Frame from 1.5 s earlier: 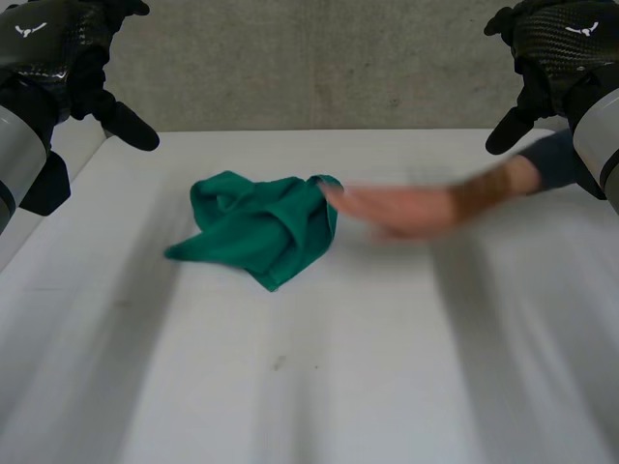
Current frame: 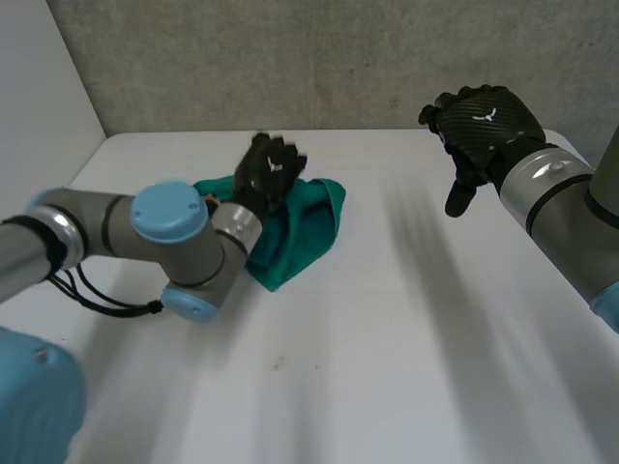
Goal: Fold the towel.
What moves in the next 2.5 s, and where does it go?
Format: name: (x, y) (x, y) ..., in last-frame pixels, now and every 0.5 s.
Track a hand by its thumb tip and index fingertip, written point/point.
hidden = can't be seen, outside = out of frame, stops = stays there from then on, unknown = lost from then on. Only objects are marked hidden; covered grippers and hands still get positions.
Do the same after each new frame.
green towel: (266, 228) (224, 198) (183, 167) (219, 179) (306, 220) (375, 253)
left robot hand: (289, 196)/(304, 160) outside outside outside outside (307, 362)/(346, 243)
right robot hand: (452, 212)/(422, 120) (383, 238)/(365, 156) (314, 265)/(308, 192) (316, 214)/(311, 156) (366, 112)/(354, 74) (406, 31)/(389, 8)

